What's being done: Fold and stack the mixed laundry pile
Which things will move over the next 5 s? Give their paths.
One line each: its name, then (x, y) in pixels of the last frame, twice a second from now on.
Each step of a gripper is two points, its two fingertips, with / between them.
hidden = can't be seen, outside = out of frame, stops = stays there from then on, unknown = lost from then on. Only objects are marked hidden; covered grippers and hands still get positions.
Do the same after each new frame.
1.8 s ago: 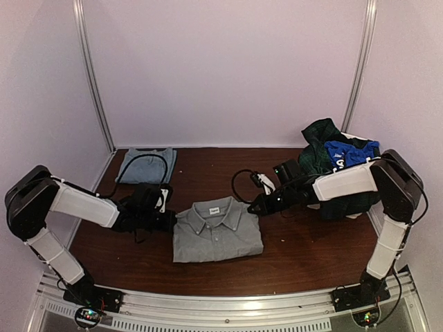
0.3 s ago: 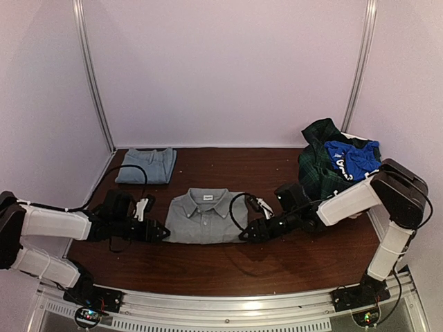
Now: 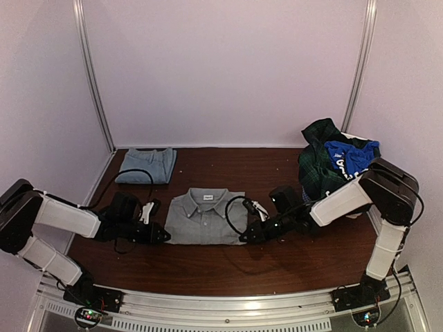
grey collared shirt: (206, 218) (206, 219) (206, 219) (211, 214) (213, 213) (213, 212) (213, 211) (215, 210) (215, 208) (210, 210) (208, 212)
robot's left gripper: (168, 237)/(170, 237) (162, 237)/(169, 237) (177, 201)/(189, 201) (178, 209)/(189, 206) (146, 195)/(160, 190) (139, 210)/(153, 203) (139, 214)/(153, 208) (142, 218)/(156, 211) (154, 211)/(166, 200) (171, 217)/(182, 204) (182, 210)/(182, 209)
robot's right gripper: (240, 239)/(240, 239) (242, 238)/(250, 237) (222, 197)/(233, 196) (231, 202)/(239, 202) (209, 195)/(217, 189) (181, 240)/(184, 233) (178, 243)/(183, 233) (181, 235)/(181, 235) (181, 224)/(181, 224) (174, 219)/(174, 219) (171, 224)/(171, 224)

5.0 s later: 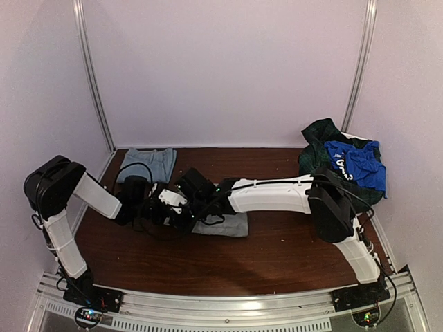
grey collared shirt: (208, 212) (199, 189) (184, 166) (165, 156) (158, 152) (153, 156) (147, 161) (144, 162) (142, 162) stops
robot's left gripper: (182, 210)/(182, 209) (178, 177)/(179, 177) (169, 147)/(169, 147) (153, 136)/(154, 136) (145, 135)/(145, 135) (126, 151)/(127, 151) (121, 163)/(133, 163) (113, 133)/(134, 132) (128, 161)/(148, 160) (116, 162)/(136, 158) (133, 166)/(154, 166)
robot's right gripper: (171, 224)/(171, 224) (206, 191)/(215, 184) (220, 198)/(230, 190) (219, 197)/(230, 189) (219, 197)/(230, 189) (218, 200)/(228, 193) stops

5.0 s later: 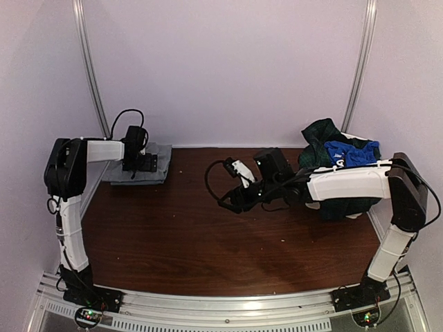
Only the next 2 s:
robot's left gripper: (133, 166)/(154, 166) (130, 164)/(150, 162) (122, 142)/(143, 143) (125, 143)/(150, 145) (130, 187)/(155, 190)
robot's right gripper: (219, 203)/(230, 196) (222, 205)/(233, 198) (234, 184)/(248, 176) (283, 158)/(304, 154) (292, 180)/(313, 177)

